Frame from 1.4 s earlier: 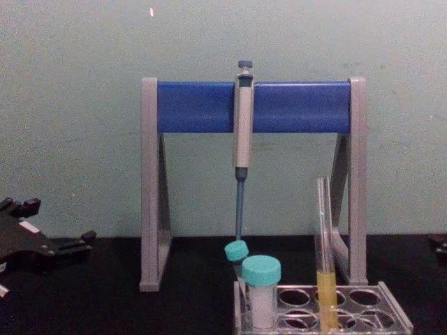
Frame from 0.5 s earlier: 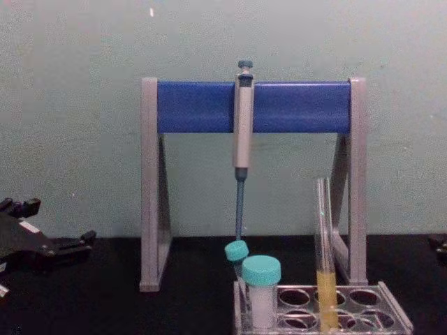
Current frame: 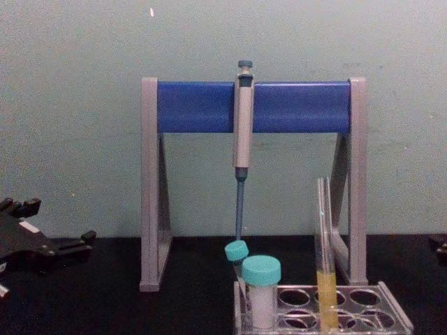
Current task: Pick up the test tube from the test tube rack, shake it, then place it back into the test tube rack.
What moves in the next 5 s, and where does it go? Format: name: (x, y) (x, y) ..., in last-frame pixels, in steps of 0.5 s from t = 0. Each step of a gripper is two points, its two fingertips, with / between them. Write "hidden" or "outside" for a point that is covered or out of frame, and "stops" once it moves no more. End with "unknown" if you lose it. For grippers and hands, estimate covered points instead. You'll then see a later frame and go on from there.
robot's right gripper: (434, 240)/outside (434, 240)/outside (431, 239)/outside (394, 236)/(445, 212) (342, 252)/(388, 232) (305, 254)/(349, 235) (282, 241)/(325, 223) (280, 241)/(323, 223) (287, 237)/(316, 225) (299, 233)/(309, 229) (299, 229)/(309, 225)

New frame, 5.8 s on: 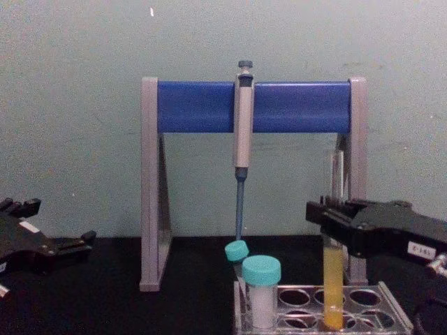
glass test tube with yellow liquid: (333, 239) (336, 197) (338, 179) (358, 172) (340, 178) (322, 184) (344, 169) (368, 166) (380, 191) (366, 182) (353, 173)
robot's right gripper: (312, 207)/(322, 203) (316, 165)/(327, 161) (315, 148)/(326, 144) (337, 142)/(349, 138) (342, 164)/(353, 159) (300, 150)/(312, 146) (325, 138)/(336, 135) (348, 134)/(360, 130) (355, 159)/(367, 154) (312, 158)/(323, 154) (319, 140)/(330, 137)

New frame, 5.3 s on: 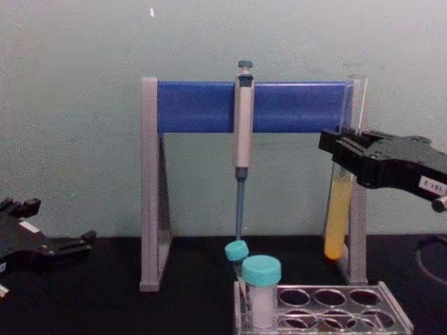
glass test tube with yellow liquid: (344, 168) (353, 164) (380, 189) (338, 189) (329, 179) (344, 174) (343, 173) (342, 174) (341, 183) (340, 204) (339, 211)
robot's right gripper: (326, 136)/(338, 133) (334, 133)/(346, 130) (359, 155)/(371, 151) (310, 165)/(322, 161) (311, 146)/(323, 142) (325, 143)/(336, 140) (324, 141)/(335, 138) (324, 140)/(335, 136) (322, 150)/(333, 147) (321, 170)/(333, 166) (320, 179)/(332, 175)

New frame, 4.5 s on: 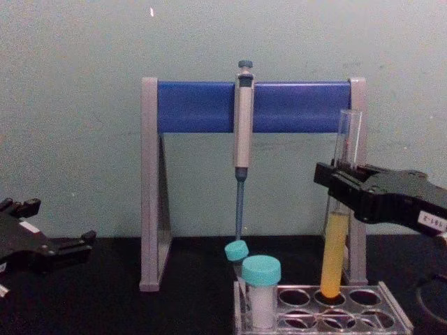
glass test tube with yellow liquid: (340, 204) (339, 211) (339, 225) (338, 242) (335, 256) (332, 264) (331, 267) (330, 267) (324, 266) stops
robot's right gripper: (321, 170)/(333, 166) (320, 179)/(332, 175) (321, 193)/(332, 189) (320, 210)/(331, 206) (316, 225)/(328, 221) (313, 232)/(324, 228) (311, 236)/(323, 231) (309, 238)/(324, 231) (296, 242)/(334, 226) (292, 244)/(339, 224) (332, 240)/(382, 219)

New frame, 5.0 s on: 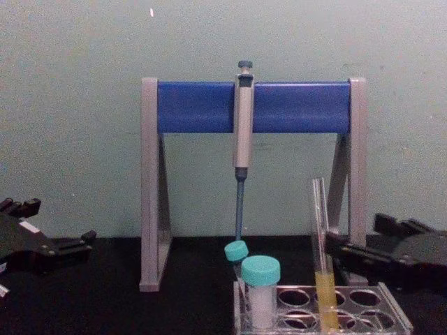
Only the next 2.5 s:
robot's right gripper: (332, 240)/(382, 219) (412, 255)/outside (419, 299)/outside (408, 315)/outside stops

